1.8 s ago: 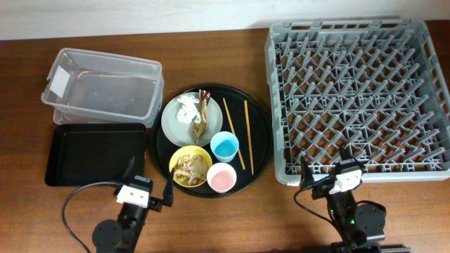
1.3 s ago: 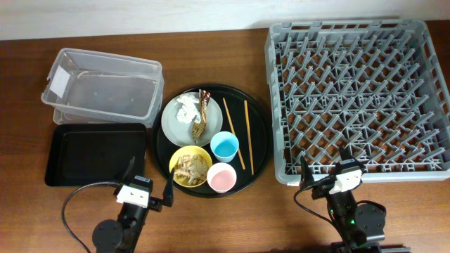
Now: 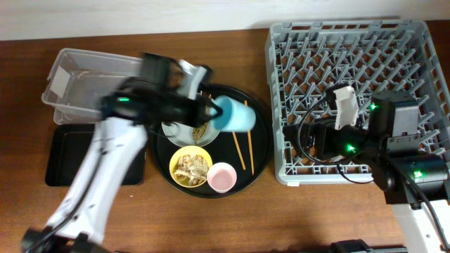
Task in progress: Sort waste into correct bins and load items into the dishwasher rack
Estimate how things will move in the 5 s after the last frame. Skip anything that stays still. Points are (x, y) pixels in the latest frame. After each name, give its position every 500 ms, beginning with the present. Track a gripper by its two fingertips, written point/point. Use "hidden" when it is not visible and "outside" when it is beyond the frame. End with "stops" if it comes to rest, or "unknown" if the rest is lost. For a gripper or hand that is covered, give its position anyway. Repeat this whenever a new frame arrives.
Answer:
blue cup: (233, 115) (283, 124) (307, 142) (300, 161) stops
pink cup: (221, 177) (221, 177) (221, 177) (223, 177) (224, 157) (245, 119) (314, 135) (339, 161) stops
yellow bowl: (191, 166) (191, 166) (191, 166) (191, 166) (191, 166) (191, 166) (191, 166) (191, 166) (163, 155) (133, 143) (147, 147)
food scraps: (191, 169) (191, 169) (191, 169) (191, 169) (191, 169) (191, 169) (191, 169) (191, 169) (161, 166) (128, 164) (115, 161)
robot's left gripper: (223, 117)/(223, 117) (222, 114)/(222, 114) (176, 130)/(206, 131) (203, 165)/(217, 170) (229, 145)/(229, 145) (207, 114)/(207, 115) (179, 127)/(198, 124) (208, 167)/(224, 170) (154, 134)/(154, 134) (119, 119)/(119, 119) (189, 147)/(189, 147)
robot's right gripper: (285, 132)/(315, 126) (224, 132)/(228, 117) (297, 159)/(316, 162) (306, 124)/(343, 128) (301, 127)/(337, 128) (225, 135)/(227, 120) (339, 156)/(357, 163) (333, 123)/(360, 134) (332, 127)/(360, 138) stops

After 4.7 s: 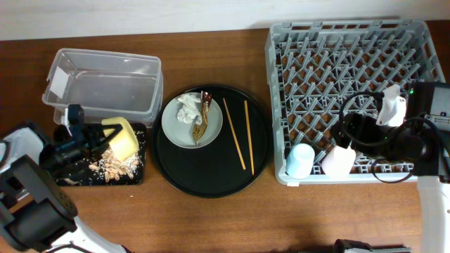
yellow bowl: (121, 138) (164, 153) (207, 168) (215, 171) stops
gold-brown wrapper: (202, 117) (202, 117) (202, 117) (127, 90) (124, 92) hidden (136, 98) stops
crumpled white tissue: (188, 108) hidden hidden (189, 108) (189, 108) (176, 56) (111, 95) stops
robot's left gripper: (121, 126)/(121, 126) (232, 173)/(232, 173) (200, 113)/(217, 117) (126, 77)/(126, 77) (176, 104)/(198, 107) (168, 77)/(168, 77) (99, 84)/(136, 80) (54, 118)/(115, 116) (118, 158)/(159, 160) (128, 162)/(165, 164) (128, 161)/(166, 164)
robot's right gripper: (331, 130)/(359, 141) (331, 129)/(359, 140) (331, 129)/(359, 140) (330, 130)/(359, 141) (330, 130)/(358, 142) (330, 130)/(358, 142) (327, 129)/(361, 143) (328, 128)/(361, 142) (327, 129)/(361, 142) (328, 120)/(361, 132) (228, 167)/(246, 162)

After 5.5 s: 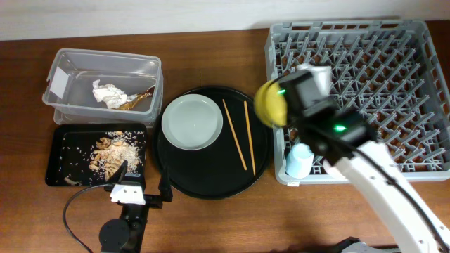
yellow bowl: (272, 103) (342, 96) hidden (312, 126) (312, 126) (312, 127) stops
grey plate: (192, 122) (192, 122) (192, 122) (191, 126) (209, 134) (309, 93) (329, 83) stops
wooden chopstick: (235, 135) (235, 135) (233, 136) (234, 136) (234, 135) (231, 131) (247, 111) (267, 87) hidden hidden (283, 105)
wooden chopstick: (250, 138) (250, 138) (249, 140) (249, 140) (249, 138) (246, 130) (246, 130) (246, 131) (247, 132) (250, 128) (276, 112)
robot's right gripper: (305, 103)/(305, 103) (354, 99)/(354, 99) (312, 115)/(333, 112) (202, 138)/(220, 136) (222, 145)/(222, 145) (373, 68)/(373, 68) (223, 119)/(242, 109) (237, 147)/(237, 147) (270, 105)/(283, 103) (243, 134)/(243, 134) (282, 85)/(297, 83)

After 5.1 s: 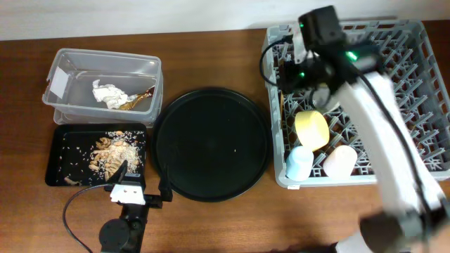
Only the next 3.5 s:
robot's right gripper: (281, 81)/(300, 78) (320, 132)/(372, 108) (307, 160)/(343, 156) (305, 154)/(340, 149) stops

